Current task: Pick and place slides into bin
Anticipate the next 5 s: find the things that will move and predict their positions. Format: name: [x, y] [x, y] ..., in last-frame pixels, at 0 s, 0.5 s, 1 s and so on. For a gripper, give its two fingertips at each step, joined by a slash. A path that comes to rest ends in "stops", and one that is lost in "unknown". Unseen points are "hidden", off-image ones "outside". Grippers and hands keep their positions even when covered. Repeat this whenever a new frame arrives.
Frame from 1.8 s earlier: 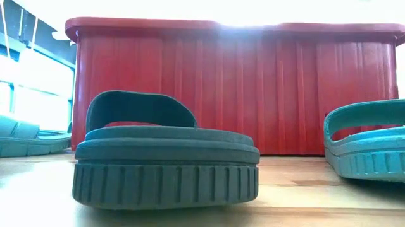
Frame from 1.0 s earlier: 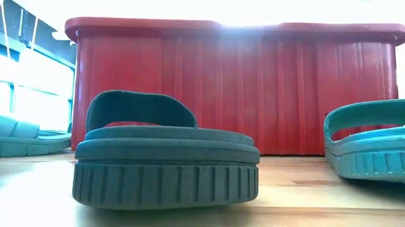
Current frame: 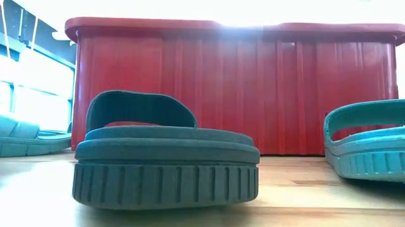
right gripper: outside outside outside outside [263, 79]/[278, 79] [260, 79]/[276, 79] [258, 90]/[275, 90] [263, 93]/[282, 93] [270, 84]/[292, 84] [301, 66]/[323, 66] outside

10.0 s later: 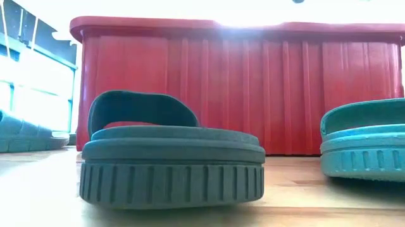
black slide sandal: hidden hidden hidden hidden hidden hidden hidden hidden [1, 108] [98, 112] [218, 117]
right gripper: outside outside outside outside outside outside outside [295, 72]/[312, 72] [286, 67]/[305, 67] outside outside

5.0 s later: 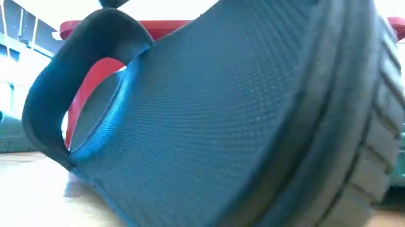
black slide sandal: [218, 117] [204, 117] [190, 117] [218, 120] stops
left gripper: outside outside [63, 68]/[89, 47] [66, 49]/[85, 35] outside outside outside outside outside outside outside

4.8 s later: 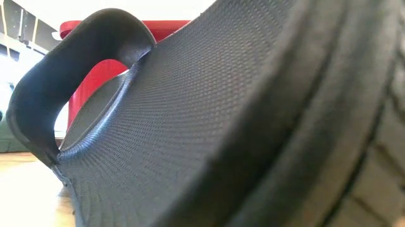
right gripper: outside outside outside outside outside outside [215, 75]/[230, 75] [199, 85]/[215, 85] [198, 86]/[215, 86] stops

